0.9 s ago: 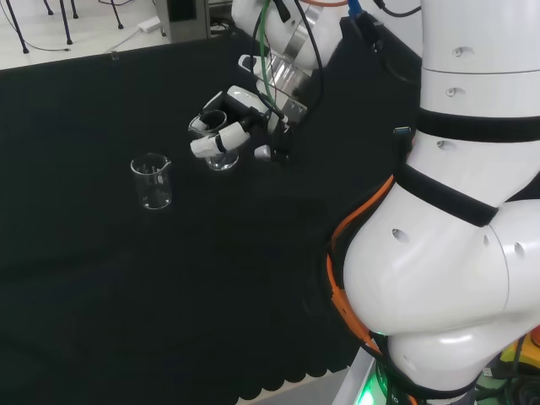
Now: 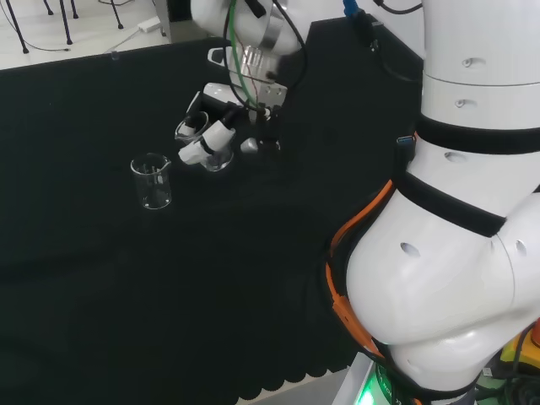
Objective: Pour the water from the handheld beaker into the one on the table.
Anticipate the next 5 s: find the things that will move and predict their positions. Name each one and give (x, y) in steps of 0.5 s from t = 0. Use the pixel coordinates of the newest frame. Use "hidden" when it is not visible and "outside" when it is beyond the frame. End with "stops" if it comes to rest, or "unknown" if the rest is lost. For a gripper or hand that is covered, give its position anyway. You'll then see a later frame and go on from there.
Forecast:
clear glass beaker: (204, 141) (196, 138) (188, 136) (186, 137) (184, 139) (182, 140) (181, 141) (180, 142) (178, 143) stops
robot's hand: (185, 148) (177, 149) (172, 146) (173, 149) (172, 153) (170, 155) stops

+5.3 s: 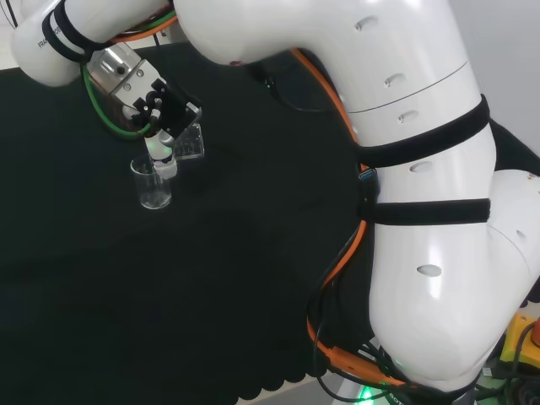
clear glass beaker: (175, 143) (173, 142) (171, 142) (171, 141) (170, 141) (170, 140) (170, 137) (170, 134) (170, 129) (174, 121) (180, 116)
robot's hand: (171, 158) (171, 157) (168, 157) (166, 156) (167, 156) (167, 156) (169, 156) (168, 152) (161, 145) (161, 135) (170, 125)

